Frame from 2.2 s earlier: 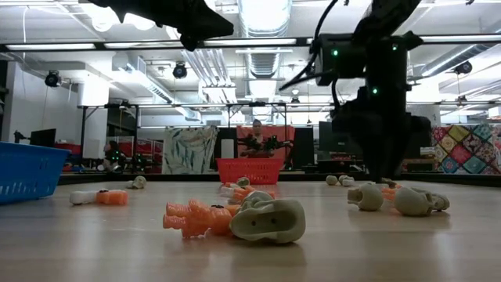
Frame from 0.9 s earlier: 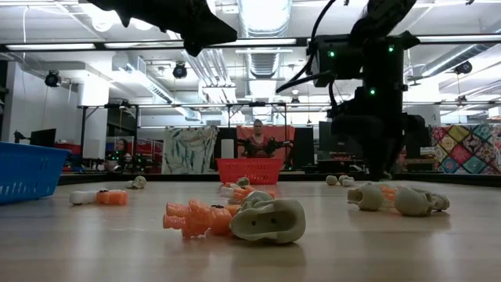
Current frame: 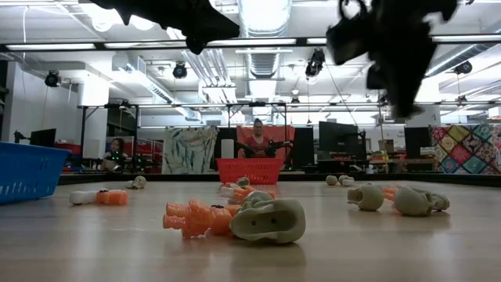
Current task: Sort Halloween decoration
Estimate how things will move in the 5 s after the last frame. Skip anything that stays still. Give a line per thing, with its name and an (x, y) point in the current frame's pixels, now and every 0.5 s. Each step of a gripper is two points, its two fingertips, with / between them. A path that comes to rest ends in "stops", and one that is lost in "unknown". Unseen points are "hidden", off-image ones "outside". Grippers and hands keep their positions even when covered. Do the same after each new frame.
robot's left gripper: (238, 32)/(237, 29) (238, 30)/(238, 27) (239, 29)/(239, 26) (238, 29)/(238, 26) (238, 29)/(238, 26) (266, 41)/(266, 38) (305, 57)/(306, 55) (314, 102)/(316, 100) (346, 130)/(348, 129) (362, 159)/(365, 159) (361, 160)/(369, 159)
robot's right gripper: (403, 116)/(401, 119) outside outside outside outside outside (414, 57)/(408, 61) outside/(344, 1) outside outside outside

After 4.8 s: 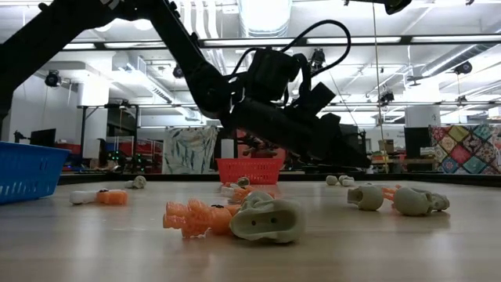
robot's left gripper: (361, 160)/(368, 160) (363, 159)/(371, 158) (361, 169)/(370, 169) (362, 170)/(371, 171) (366, 171)/(375, 172) (378, 183)/(388, 185) (385, 190)/(390, 192) (376, 166)/(377, 166) (309, 118)/(309, 118) (154, 90)/(153, 88) (18, 99)/(13, 98)

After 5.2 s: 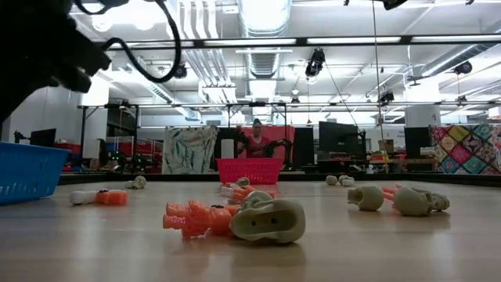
robot's left gripper: outside outside outside (110, 58)/(104, 55) (153, 37)/(151, 36) (166, 60)/(166, 59) (175, 67)/(175, 66) (177, 77)/(178, 76) (178, 78)/(178, 78) (178, 78)/(178, 78) (180, 74)/(180, 74)
robot's right gripper: outside outside outside (322, 9)/(322, 15) (301, 51)/(304, 57) (310, 92)/(315, 95) (316, 125)/(322, 126) (336, 153)/(338, 152) (341, 165)/(337, 164) (333, 164)/(330, 162) (329, 164)/(326, 161)

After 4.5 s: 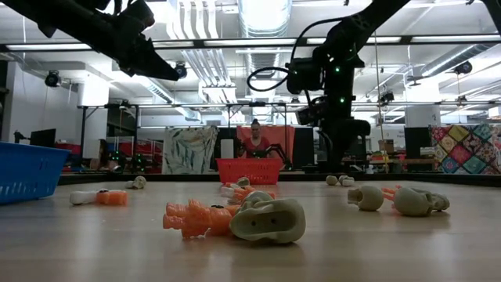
small beige skull: (332, 180) (332, 180) (332, 180) (332, 180) (332, 180) (331, 180) (325, 175) (314, 161) (327, 160) (340, 160) (362, 151)
robot's right gripper: (333, 164)/(330, 162) (329, 164)/(326, 161) (332, 170)/(328, 165) (332, 176)/(328, 171) (334, 186)/(330, 181) (329, 185)/(326, 181) (316, 176)/(315, 175) (302, 158)/(302, 158) (324, 164)/(324, 165) (325, 167)/(326, 168) (353, 152)/(354, 154)

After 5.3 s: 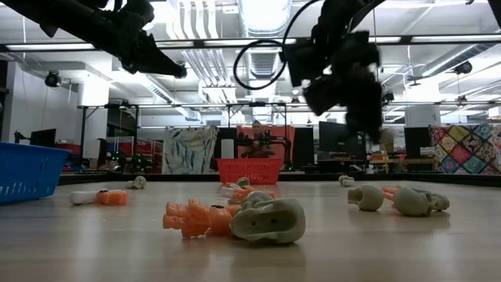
small beige skull: (384, 137) (487, 74) hidden hidden hidden hidden hidden hidden hidden hidden hidden
robot's left gripper: (180, 73)/(181, 73) (180, 73)/(181, 72) (181, 73)/(181, 72) (181, 71)/(182, 71) (182, 70)/(182, 69) (186, 60)/(186, 58) (186, 60)/(186, 57) (169, 110)/(170, 108) (124, 149)/(123, 149) (127, 153)/(126, 153) (117, 142)/(117, 140)
robot's right gripper: (376, 138)/(376, 141) (494, 71)/(492, 76) outside outside outside (443, 77)/(441, 79) (291, 71)/(291, 72) (277, 67)/(276, 68) (276, 67)/(276, 68) (277, 69)/(277, 70) (280, 74)/(279, 75)

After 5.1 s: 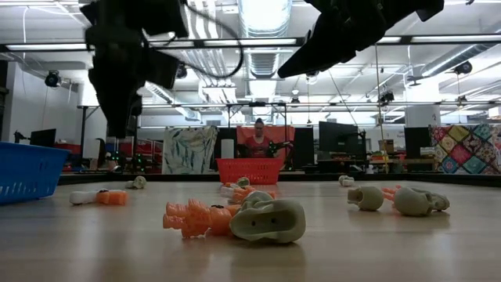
small white toy bottle: (106, 194) (106, 194) (106, 194) (107, 194) (111, 194) (115, 194) (118, 193) (119, 193) (119, 194) (133, 173) (123, 111)
robot's left gripper: (120, 136)/(120, 134) (121, 149)/(115, 149) (128, 166)/(116, 167) (122, 184)/(109, 186) (130, 184)/(120, 188) (134, 183)/(124, 187) (129, 182)/(117, 186) (127, 192)/(115, 197) (123, 196)/(118, 198) (134, 178)/(134, 178) (125, 114)/(124, 114)
robot's right gripper: (280, 74)/(279, 75) (289, 77)/(287, 79) (304, 93)/(302, 95) (302, 88)/(301, 90) (302, 88)/(300, 90) (301, 88)/(300, 90) (301, 87)/(299, 89) stops

